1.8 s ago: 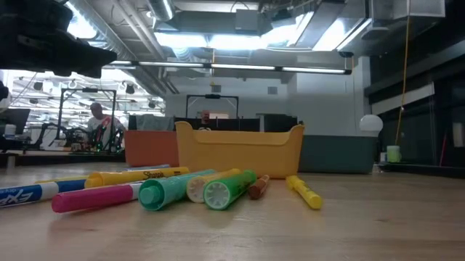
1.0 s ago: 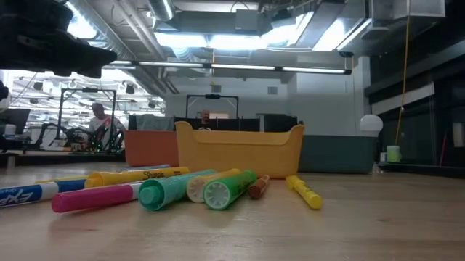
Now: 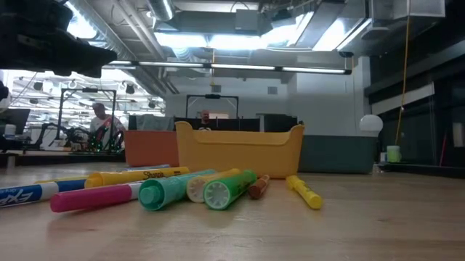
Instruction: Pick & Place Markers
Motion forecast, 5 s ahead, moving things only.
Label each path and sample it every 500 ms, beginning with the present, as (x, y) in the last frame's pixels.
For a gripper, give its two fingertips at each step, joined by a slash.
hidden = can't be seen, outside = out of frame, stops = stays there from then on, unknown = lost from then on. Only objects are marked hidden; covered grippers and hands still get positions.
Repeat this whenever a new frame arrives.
robot's right gripper: outside outside outside outside outside outside outside (310, 72)/(306, 71) (320, 109)/(299, 107) (322, 125)/(286, 121) (329, 168)/(293, 163)

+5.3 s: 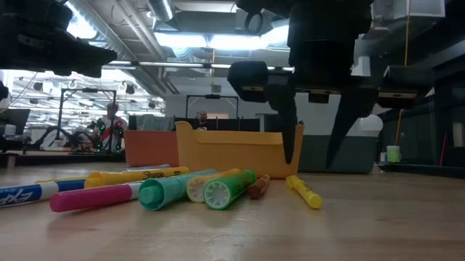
slim yellow highlighter: (304, 191) (303, 191) (304, 192) (306, 192) (307, 192) (276, 120) (245, 49) (222, 34) (225, 47) (234, 68) (243, 88)
robot's right gripper: (325, 170)/(288, 164) (323, 193)/(286, 188) (321, 197)/(291, 192) (310, 195)/(304, 194) (312, 193)/(306, 192) (296, 147)/(290, 146) (256, 65)/(251, 65) (235, 47)/(231, 46) (229, 75)/(226, 74) (244, 91)/(243, 92) (251, 95)/(251, 96)

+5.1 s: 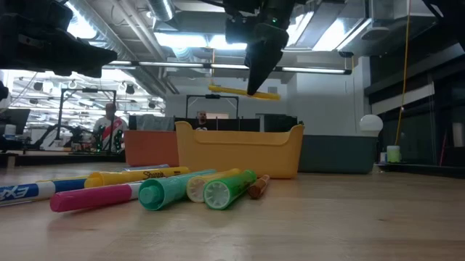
slim yellow highlighter: (245, 92) (251, 115) (249, 125) hidden hidden hidden hidden hidden hidden hidden hidden
robot's right gripper: (251, 95)/(251, 96) (259, 119)/(258, 120) (253, 136)/(252, 136) (247, 153)/(247, 153) (248, 168)/(247, 167) (247, 168)/(247, 167) (248, 168)/(246, 167) (238, 150)/(237, 149) (238, 138)/(238, 138) (240, 109)/(240, 109) (264, 88)/(264, 88)

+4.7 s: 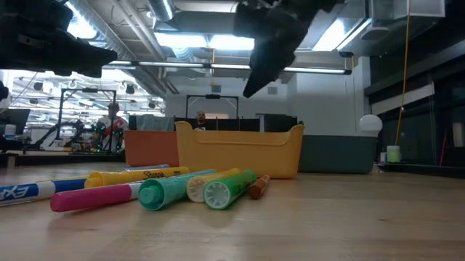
robot's right gripper: (244, 97)/(244, 97) (272, 78)/(272, 78) (283, 53)/(283, 53) (286, 39)/(286, 39) (297, 13)/(297, 13) (299, 6)/(299, 6) (293, 16)/(293, 16) (289, 26)/(288, 26) (308, 67)/(284, 68) (306, 79)/(273, 77) (301, 98)/(268, 96)

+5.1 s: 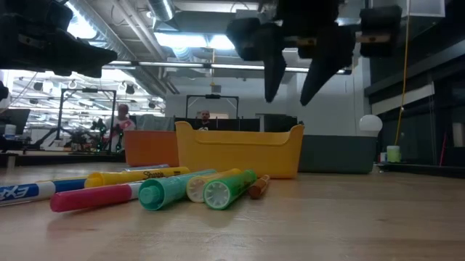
brown-capped marker: (259, 186) (259, 186) (259, 186) (259, 186) (258, 186) (256, 186) (254, 184) (252, 179) (254, 139) (256, 73) (263, 36)
green marker: (230, 189) (230, 189) (230, 189) (230, 189) (217, 188) (197, 186) (202, 187) (203, 187) (201, 187) (207, 187) (207, 187)
pale orange highlighter: (213, 184) (213, 184) (213, 184) (213, 184) (203, 183) (185, 182) (190, 182) (192, 183) (189, 182) (195, 183) (195, 183)
teal marker: (175, 189) (175, 189) (175, 189) (175, 189) (163, 188) (142, 186) (146, 186) (147, 186) (145, 186) (151, 186) (151, 186)
pink-capped marker: (108, 195) (108, 195) (108, 195) (108, 195) (99, 194) (86, 193) stops
thick yellow Sharpie highlighter: (136, 178) (136, 178) (136, 178) (136, 178) (131, 178) (124, 178) stops
robot's right gripper: (300, 105)/(267, 103) (292, 153)/(262, 148) (279, 165)/(251, 159) (282, 183)/(253, 178) (282, 189)/(257, 184) (275, 188)/(272, 188) (276, 188)/(273, 188) (272, 175)/(268, 174) (276, 144)/(273, 144) (274, 96)/(271, 95) (278, 53)/(275, 52)

